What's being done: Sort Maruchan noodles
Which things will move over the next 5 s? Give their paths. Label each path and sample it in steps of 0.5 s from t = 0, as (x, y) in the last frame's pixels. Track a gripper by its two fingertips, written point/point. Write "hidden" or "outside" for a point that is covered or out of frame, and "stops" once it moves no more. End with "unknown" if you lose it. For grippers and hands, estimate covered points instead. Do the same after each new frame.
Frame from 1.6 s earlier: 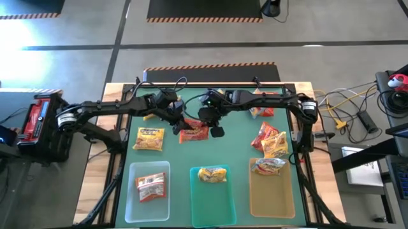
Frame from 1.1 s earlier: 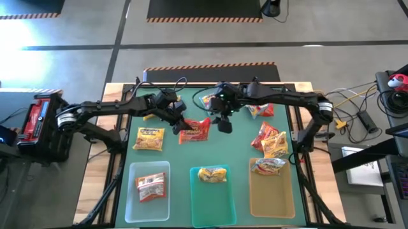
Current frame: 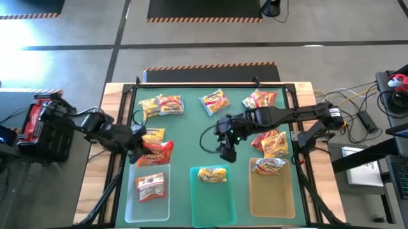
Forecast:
red ramen packet: (155, 154) (154, 160) (154, 165) stops
pink and yellow ramen packet with blue edges: (170, 105) (170, 105) (170, 105) (170, 105) (170, 105) (170, 105) (170, 105) (170, 105) (176, 111) (183, 121) (186, 127)
robot's left gripper: (151, 150)/(152, 153) (146, 158)/(147, 161) (143, 161)/(144, 167) (147, 144)/(150, 150) (149, 126)/(155, 129) (155, 112)/(161, 115) (166, 109)/(170, 111) (168, 99)/(172, 99) (175, 107)/(179, 106) (187, 129)/(188, 131) (180, 124)/(184, 124)
robot's right gripper: (217, 149)/(219, 141) (219, 158)/(220, 150) (219, 158)/(220, 150) (216, 137)/(219, 129) (220, 109)/(224, 103) (222, 102)/(226, 97) (226, 97)/(230, 92) (227, 89)/(231, 84) stops

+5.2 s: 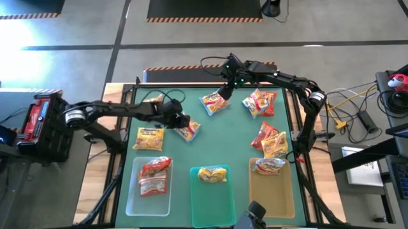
pink and yellow ramen packet with blue edges: (186, 127) (190, 126) (196, 134) (196, 134) (196, 134) (196, 134) (196, 134) (197, 134) (197, 135) (198, 135) (200, 138)
robot's left gripper: (181, 127)/(185, 126) (185, 126)/(188, 128) (196, 128)/(197, 131) (186, 133)/(188, 135) (186, 131)/(189, 131) (185, 130)/(188, 130) (184, 129)/(189, 130) (184, 130)/(189, 130) (189, 132)/(194, 132) (194, 133)/(197, 133) (197, 135)/(197, 135)
robot's right gripper: (224, 89)/(228, 84) (224, 89)/(228, 84) (220, 96)/(223, 91) (211, 116)/(213, 111) (205, 123)/(207, 120) (205, 125)/(207, 124) (201, 129)/(203, 127) (204, 132)/(206, 130) (204, 132)/(207, 130) (204, 132)/(207, 130) (209, 124)/(213, 122)

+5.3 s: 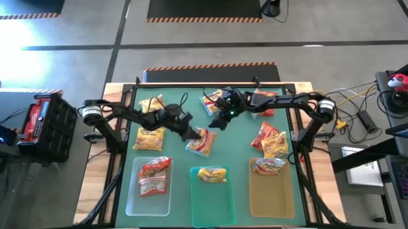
pink and yellow ramen packet with blue edges: (201, 142) (205, 140) (207, 138) (208, 135) (211, 131) (214, 128) (220, 126) (237, 132) (245, 151) (253, 170) (260, 173)
robot's left gripper: (201, 138)/(201, 138) (205, 138)/(205, 138) (206, 136)/(206, 136) (208, 133)/(208, 133) (210, 128)/(210, 128) (210, 126)/(210, 127) (210, 122)/(210, 125) (208, 125)/(208, 128) (208, 128)/(207, 131) (212, 118)/(213, 120) (214, 112)/(215, 113)
robot's right gripper: (209, 126)/(212, 122) (210, 124)/(212, 119) (210, 128)/(212, 123) (210, 130)/(210, 123) (210, 132)/(210, 126) (212, 130)/(212, 128) (223, 122)/(224, 121) (238, 132)/(238, 131) (243, 155)/(244, 154) (255, 173)/(255, 171) (264, 174)/(265, 172)

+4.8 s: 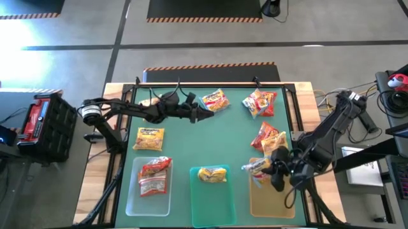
pink and yellow ramen packet with blue edges: (259, 172) (262, 174) (264, 176) (265, 180) stops
yellow ramen packet: (275, 145) (275, 145) (275, 145) (275, 145) (275, 145) (275, 145) (267, 144) (249, 139) (236, 134) (232, 134) (227, 134)
red ramen packet: (266, 137) (266, 137) (266, 137) (266, 137) (266, 137) (266, 137) (259, 136) (242, 130) (231, 123) stops
robot's left gripper: (214, 113)/(214, 115) (214, 110)/(215, 111) (215, 110)/(215, 111) (214, 112)/(215, 112) (210, 110)/(212, 110) (211, 122)/(212, 122) (211, 122)/(212, 122) (210, 120)/(212, 121) (212, 127)/(214, 127) (226, 125)/(227, 126) (216, 134)/(218, 134)
robot's right gripper: (262, 170)/(263, 168) (264, 172)/(265, 170) (270, 176)/(272, 170) (270, 146)/(274, 141) (252, 127)/(257, 123) (265, 141)/(269, 137) (276, 149)/(280, 145) (238, 138)/(240, 133) (250, 137)/(253, 132) (248, 138)/(251, 134) (237, 144)/(239, 141)

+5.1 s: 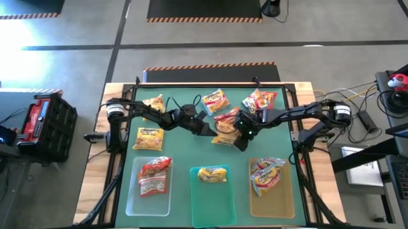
yellow ramen packet: (226, 134) (227, 134) (225, 135) (215, 139) (212, 140) (210, 141) (206, 140) (203, 138) (205, 138) stops
red ramen packet: (228, 121) (228, 121) (228, 122) (225, 124) (224, 126) stops
robot's left gripper: (216, 135)/(218, 135) (216, 138)/(218, 138) (216, 140)/(217, 140) (207, 143)/(209, 143) (202, 146)/(204, 146) (198, 141)/(201, 141) (196, 137)/(200, 137) (193, 136)/(197, 136) (192, 137)/(199, 138) (195, 135)/(202, 136) (203, 138)/(211, 140)
robot's right gripper: (236, 145)/(239, 141) (234, 135)/(232, 130) (233, 139)/(231, 133) (217, 140)/(219, 136) (215, 137)/(215, 132) (216, 142)/(215, 137) (213, 145)/(214, 140) (207, 141)/(208, 137) (213, 135)/(214, 130) (215, 140)/(215, 135) (216, 141)/(217, 137)

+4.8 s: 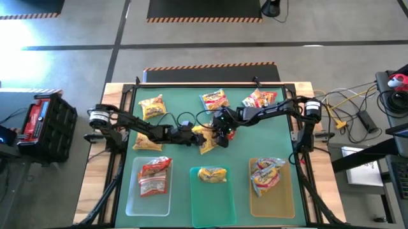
yellow ramen packet: (207, 138) (208, 138) (207, 137) (209, 140) (209, 155) (203, 179) (205, 184) (208, 189) (210, 192) stops
robot's left gripper: (199, 139)/(206, 140) (203, 138)/(211, 140) (205, 140)/(209, 141) (207, 138)/(210, 140) (207, 162)/(206, 166) (197, 177)/(197, 182) (200, 176)/(200, 182) (199, 172)/(199, 180) (200, 162)/(202, 172) (199, 156)/(202, 165) (193, 145)/(196, 154)
robot's right gripper: (216, 141)/(216, 136) (216, 142)/(217, 137) (217, 136)/(218, 131) (222, 130)/(223, 125) (235, 134)/(236, 129) (235, 134)/(235, 129) (236, 135)/(237, 130) (243, 140)/(244, 135) (244, 135)/(245, 130) (245, 133)/(244, 128) (233, 127)/(232, 121)

